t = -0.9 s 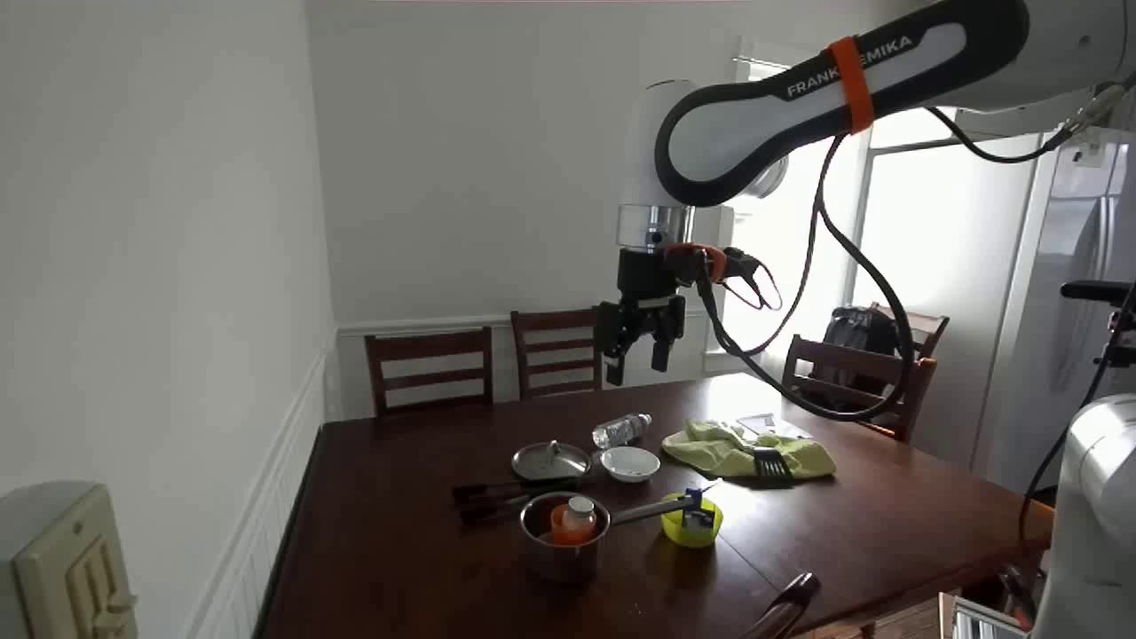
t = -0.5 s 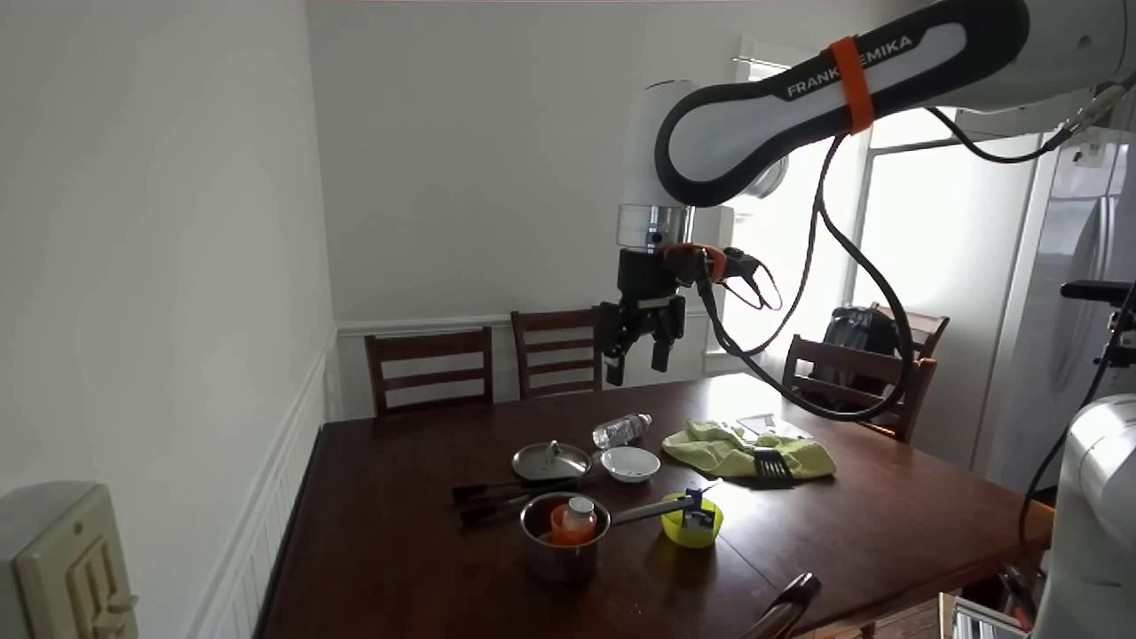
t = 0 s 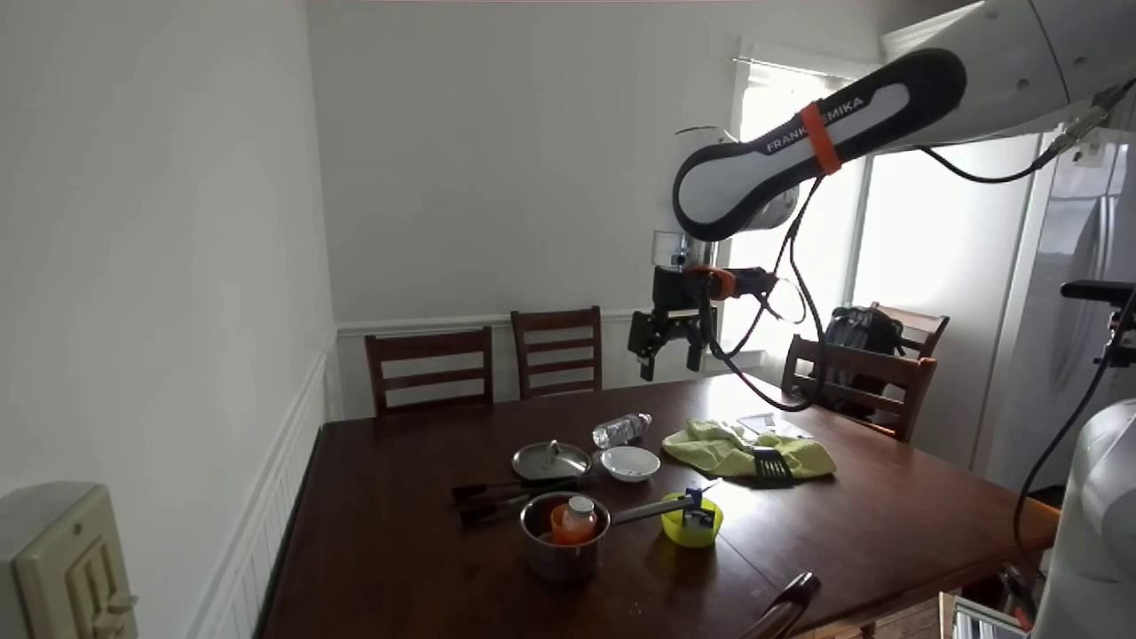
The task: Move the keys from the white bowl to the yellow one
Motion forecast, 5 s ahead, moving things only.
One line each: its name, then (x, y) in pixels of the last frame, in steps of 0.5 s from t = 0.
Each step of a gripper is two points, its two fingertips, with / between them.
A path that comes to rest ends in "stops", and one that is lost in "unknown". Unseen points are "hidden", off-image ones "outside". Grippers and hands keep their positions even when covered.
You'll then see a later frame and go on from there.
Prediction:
gripper: (691, 368)/(648, 378) (741, 394)/(699, 403) (743, 392)/(703, 404) (743, 390)/(703, 400) (711, 401)/(670, 396) (692, 426)/(653, 423) (686, 431)/(648, 427) (659, 450)/(625, 444) (634, 460)/(617, 456) (637, 475)/(618, 472) (629, 474)/(627, 474)

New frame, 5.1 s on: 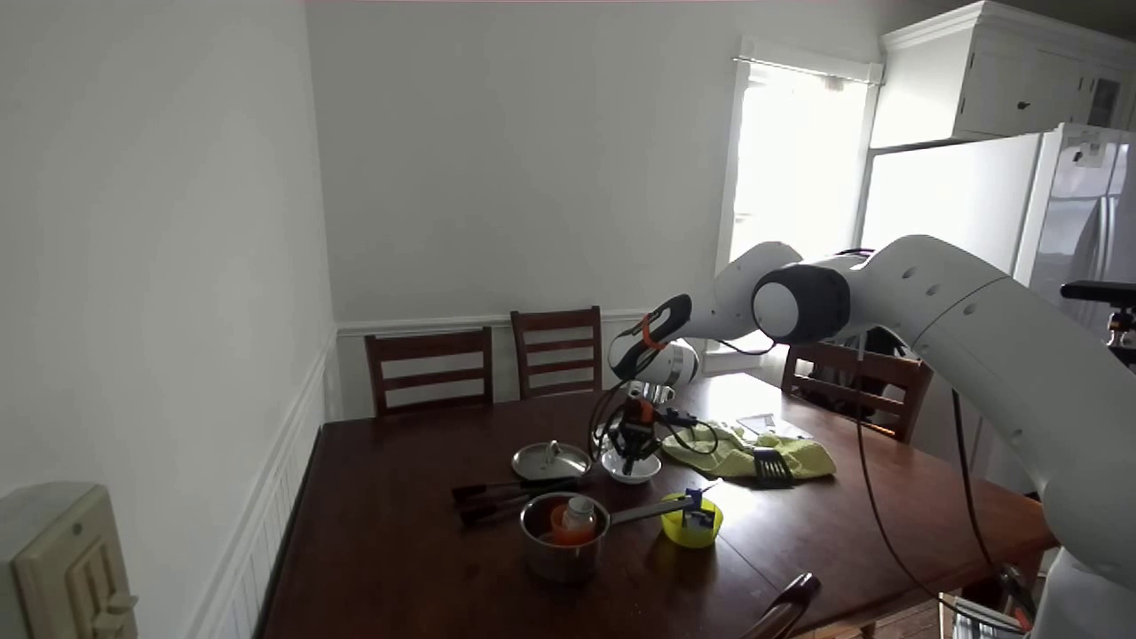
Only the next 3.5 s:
small metal keys: hidden (633, 469) (643, 453) (664, 465) (667, 480) (670, 486) stops
gripper: (628, 474)/(627, 474) (634, 461)/(633, 461) (649, 436)/(648, 436) (667, 453)/(666, 453) (663, 472)/(662, 472) (671, 475)/(670, 475) (681, 473)/(670, 475) unknown

